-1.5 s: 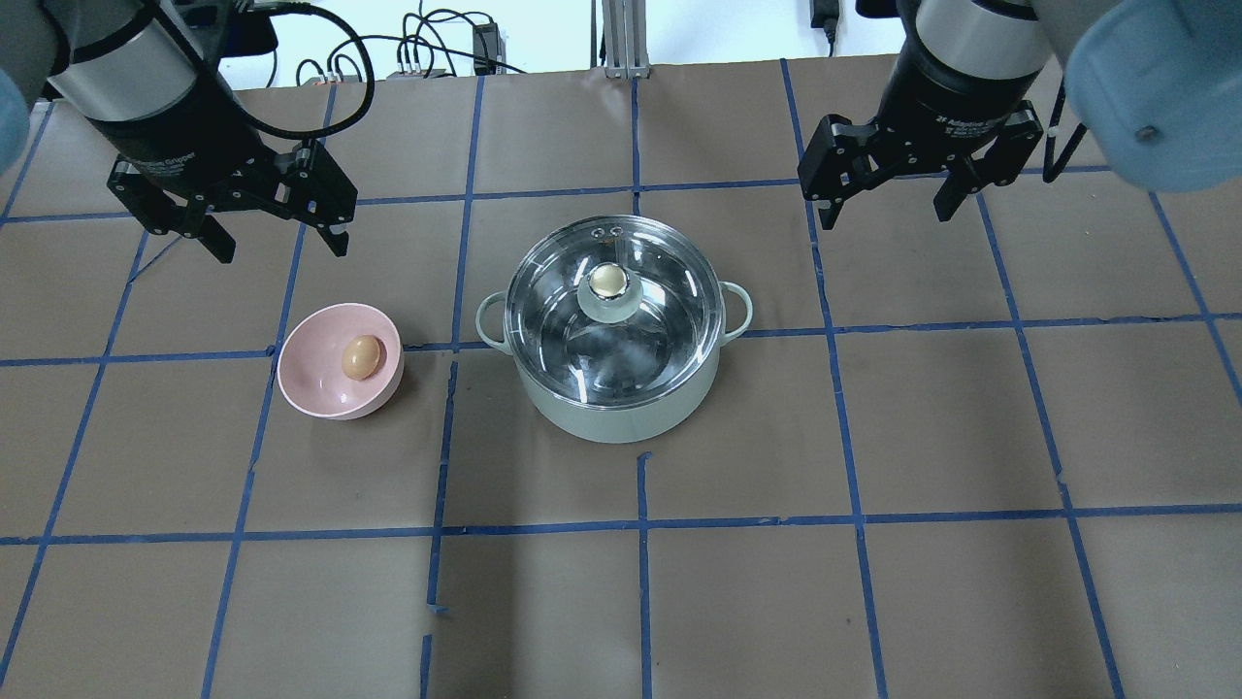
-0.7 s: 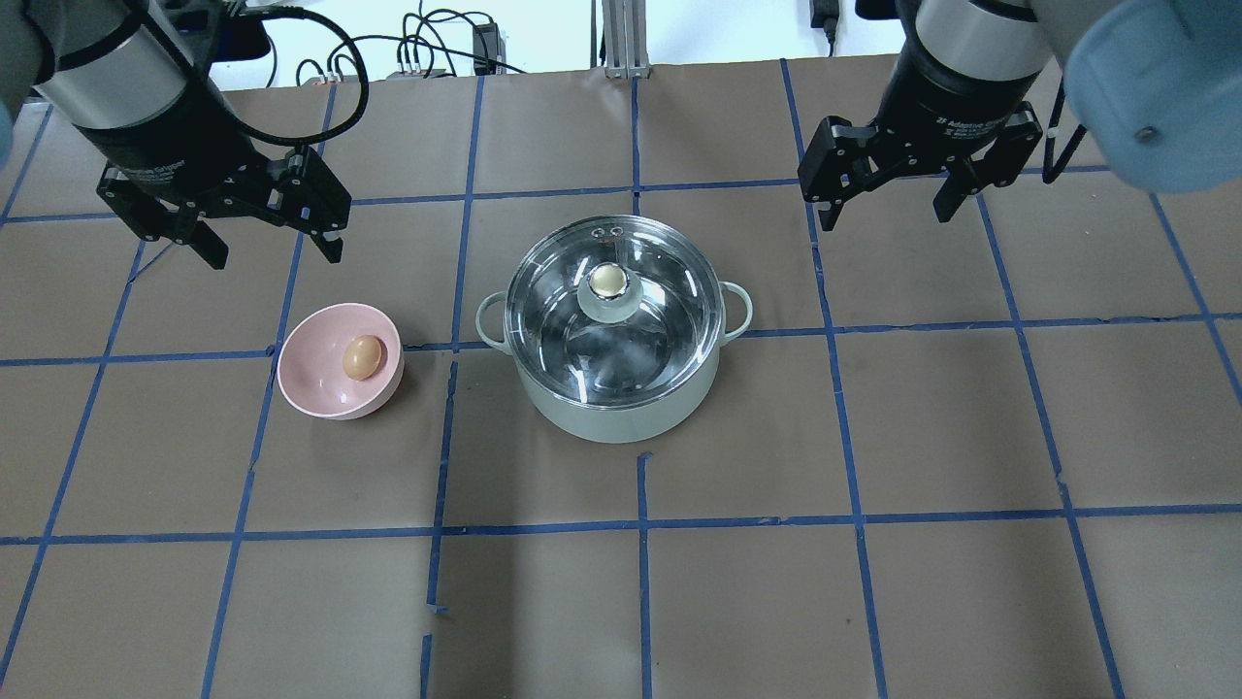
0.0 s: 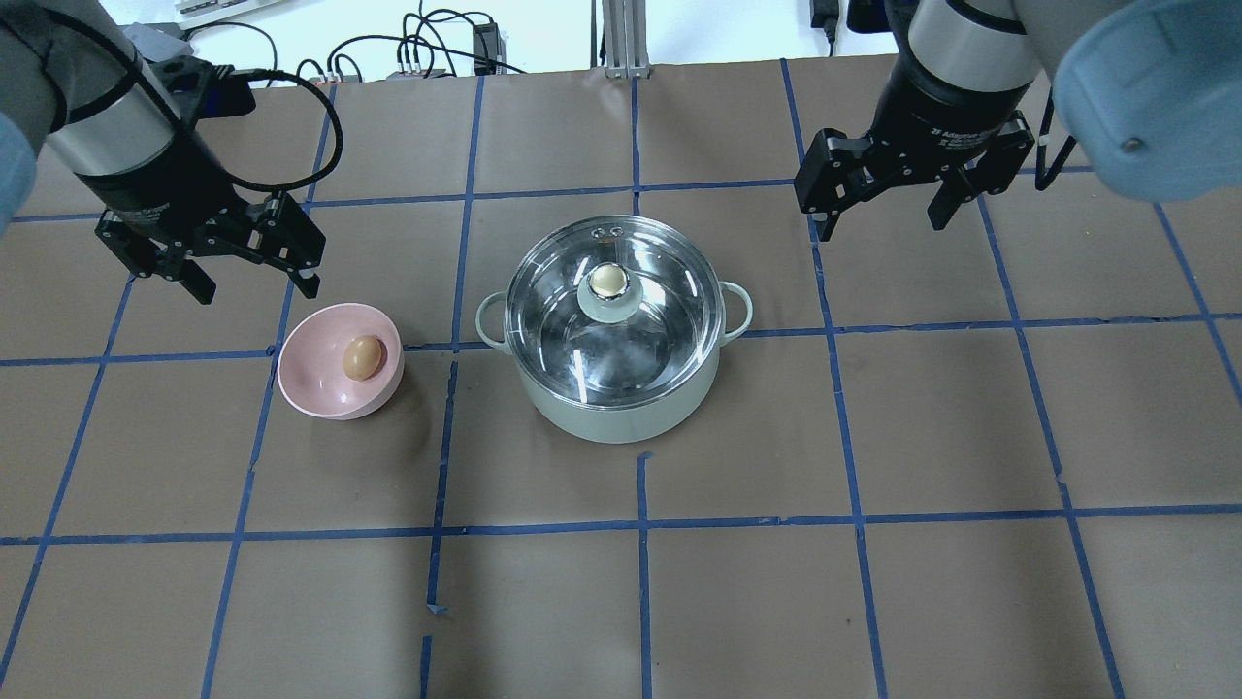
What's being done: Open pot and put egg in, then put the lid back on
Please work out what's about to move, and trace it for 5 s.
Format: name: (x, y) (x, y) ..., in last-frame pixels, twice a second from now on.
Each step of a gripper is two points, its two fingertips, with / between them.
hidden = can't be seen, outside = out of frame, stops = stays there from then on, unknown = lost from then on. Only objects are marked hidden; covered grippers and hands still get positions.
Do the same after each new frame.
glass pot lid: (613, 311) (613, 311) (613, 311) (613, 311) (613, 311) (613, 311) (613, 311) (613, 303) (675, 282) (794, 263) (912, 245)
robot's left gripper: (217, 296)/(312, 290) (204, 310)/(292, 303) (219, 331)/(301, 326) (240, 332)/(317, 329) (257, 338)/(331, 336) (272, 342)/(342, 345) (287, 341)/(354, 348) (293, 344)/(360, 350) (297, 348)/(363, 353) (309, 347)/(373, 352) (314, 350)/(378, 355)
robot's right gripper: (825, 235)/(931, 226) (798, 228)/(899, 218) (669, 231)/(759, 218) (583, 268)/(666, 262) (578, 287)/(659, 281) (577, 291)/(651, 285) (588, 296)/(635, 292) (589, 289)/(632, 285) (645, 242)/(695, 239) (859, 210)/(918, 214) (891, 212)/(951, 217)

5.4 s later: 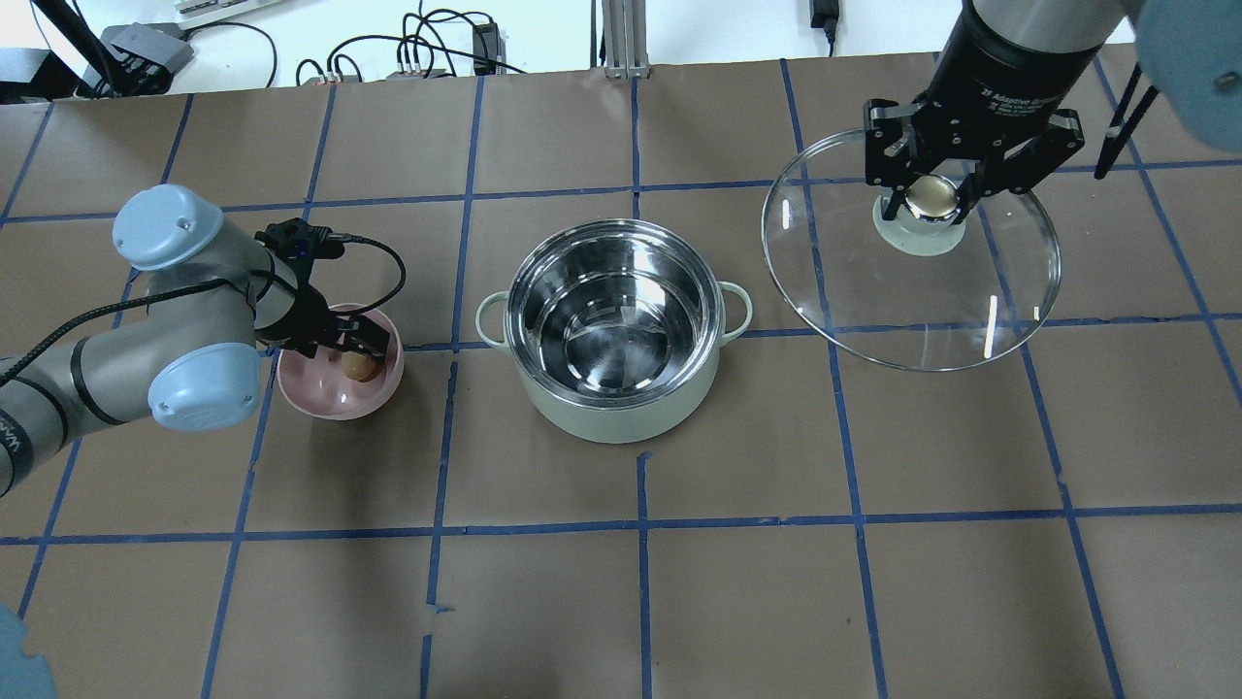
brown egg: (359, 359) (358, 359) (355, 359) (363, 361) (361, 361) (361, 359) (352, 346) (338, 319) (381, 274) (466, 249) (531, 262)
robot's left gripper: (318, 351)/(381, 355) (323, 353)/(385, 358) (330, 356)/(390, 358) (334, 356)/(390, 358) (347, 357)/(382, 359) (348, 357)/(380, 357) (342, 345)/(375, 345) (326, 318)/(361, 318) (339, 273)/(377, 270) (450, 249)/(490, 243) (533, 272)/(571, 264)

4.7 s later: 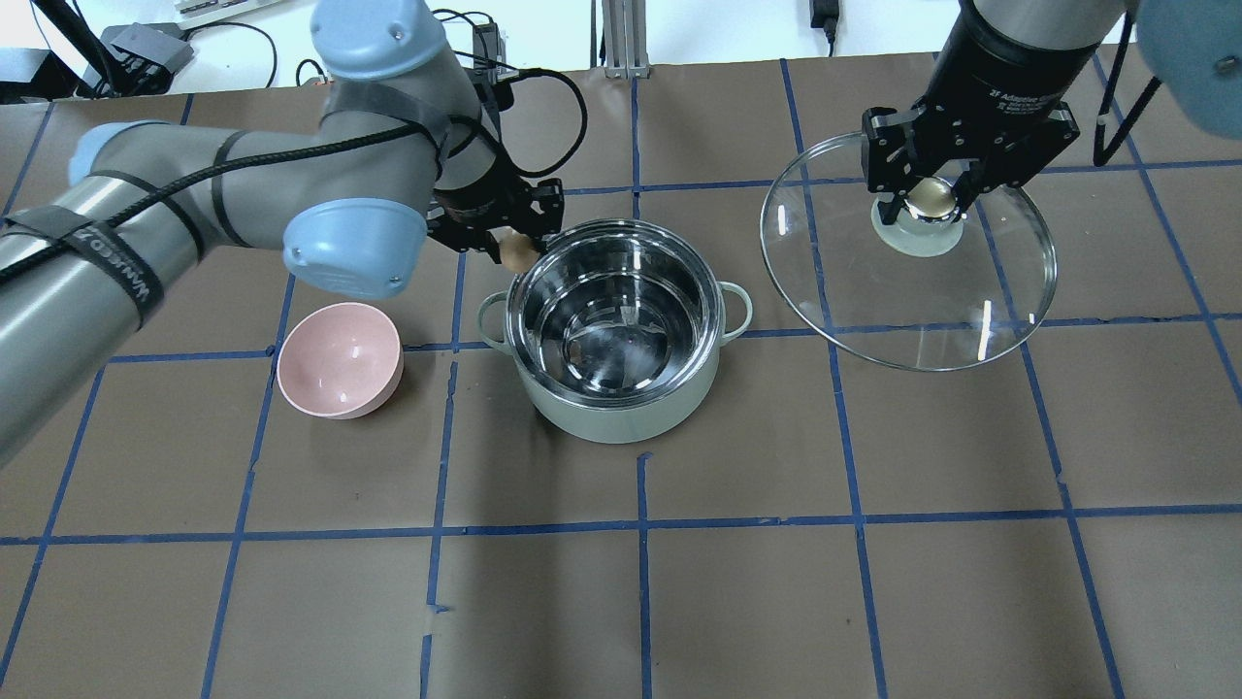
glass pot lid: (908, 249) (909, 250) (910, 250) (910, 250) (910, 251) (910, 252) (903, 246) (847, 242) (713, 257) (614, 277) (594, 296)
brown egg: (518, 250) (540, 271) (557, 292) (561, 303) (564, 309) (564, 320) (554, 321) stops
robot's left gripper: (499, 254)/(538, 247) (541, 282)/(578, 274) (540, 296)/(578, 290) (544, 302)/(581, 300) (544, 304)/(581, 304) (538, 305)/(579, 305) (513, 275)/(587, 277) (471, 244)/(550, 240) (341, 240)/(428, 230) (228, 235)/(332, 225) (238, 244)/(343, 237)
robot's right gripper: (888, 220)/(947, 219) (889, 221)/(947, 220) (890, 222)/(948, 220) (890, 222)/(948, 221) (890, 223)/(948, 221) (890, 224)/(948, 222) (888, 219)/(945, 216) (836, 205)/(890, 200) (680, 214)/(730, 212) (588, 255)/(634, 255) (570, 277)/(614, 276)

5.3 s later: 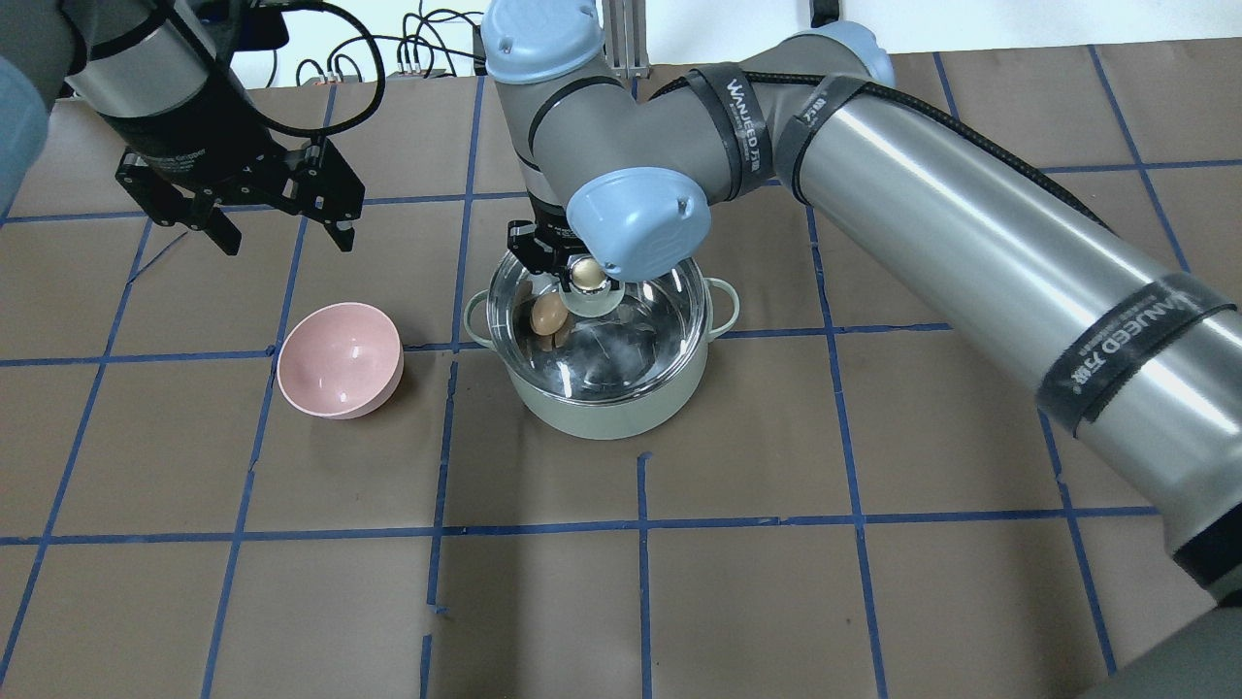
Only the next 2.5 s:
robot's right gripper: (574, 288)/(617, 287) (576, 293)/(619, 291) (571, 290)/(622, 289) (619, 239)/(710, 241) (783, 196)/(891, 200) (818, 194)/(928, 197)

